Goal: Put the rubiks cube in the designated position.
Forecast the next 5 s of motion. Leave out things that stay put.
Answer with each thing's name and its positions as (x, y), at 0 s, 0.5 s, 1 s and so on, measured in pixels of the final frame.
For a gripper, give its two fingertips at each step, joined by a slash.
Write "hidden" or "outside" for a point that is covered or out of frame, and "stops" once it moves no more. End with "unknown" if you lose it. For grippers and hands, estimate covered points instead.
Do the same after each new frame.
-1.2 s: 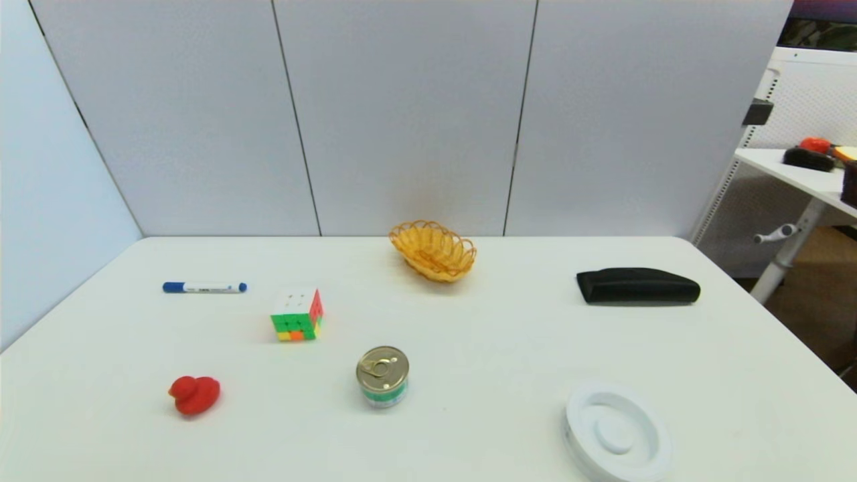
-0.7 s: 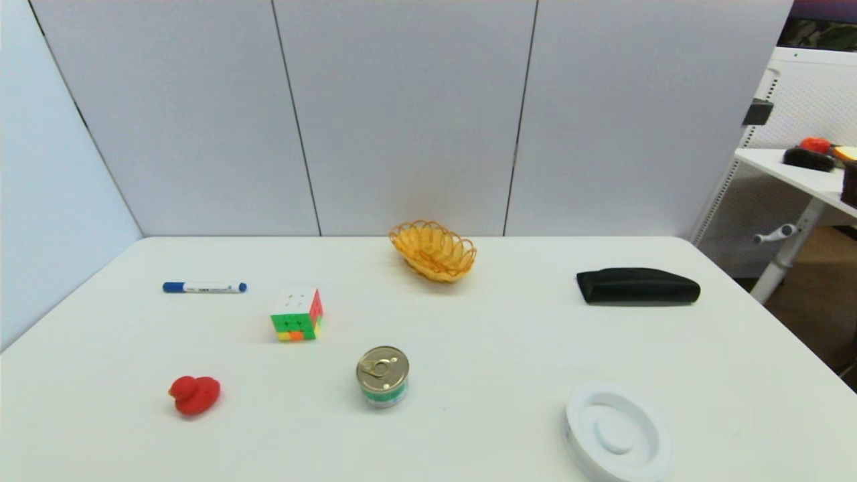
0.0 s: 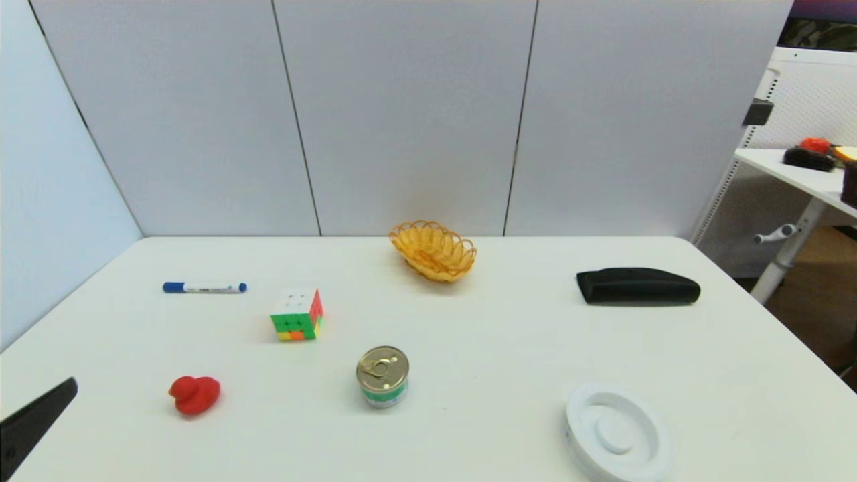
rubiks cube: (297, 315) (297, 315) (297, 315) (297, 315) (297, 315) (305, 303) (312, 291) (401, 267) (492, 259) hidden hidden
robot's left gripper: outside/(49, 423) (93, 243)/(181, 248) (221, 267)/(290, 263) (257, 292)/(323, 289) (273, 301)/(334, 300) (280, 306)/(316, 305) (303, 284)/(336, 284) (393, 251)/(426, 254) (483, 251)/(521, 255) (522, 242)/(558, 245) (518, 242)/(552, 248)

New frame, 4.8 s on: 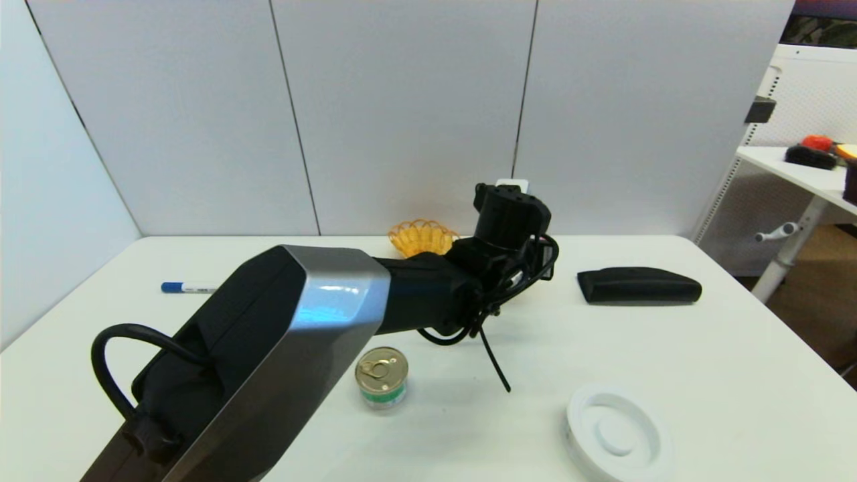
rubiks cube: hidden (523, 251) (512, 244) (512, 260) (513, 269) stops
robot's left gripper: (518, 241)/(552, 246) (512, 236)/(544, 242) (503, 228)/(534, 234) (502, 230)/(533, 237) (495, 224)/(543, 233) (476, 186)/(534, 202) (343, 183)/(396, 211) (242, 192)/(300, 217) (68, 256)/(154, 288) outside/(74, 473) outside

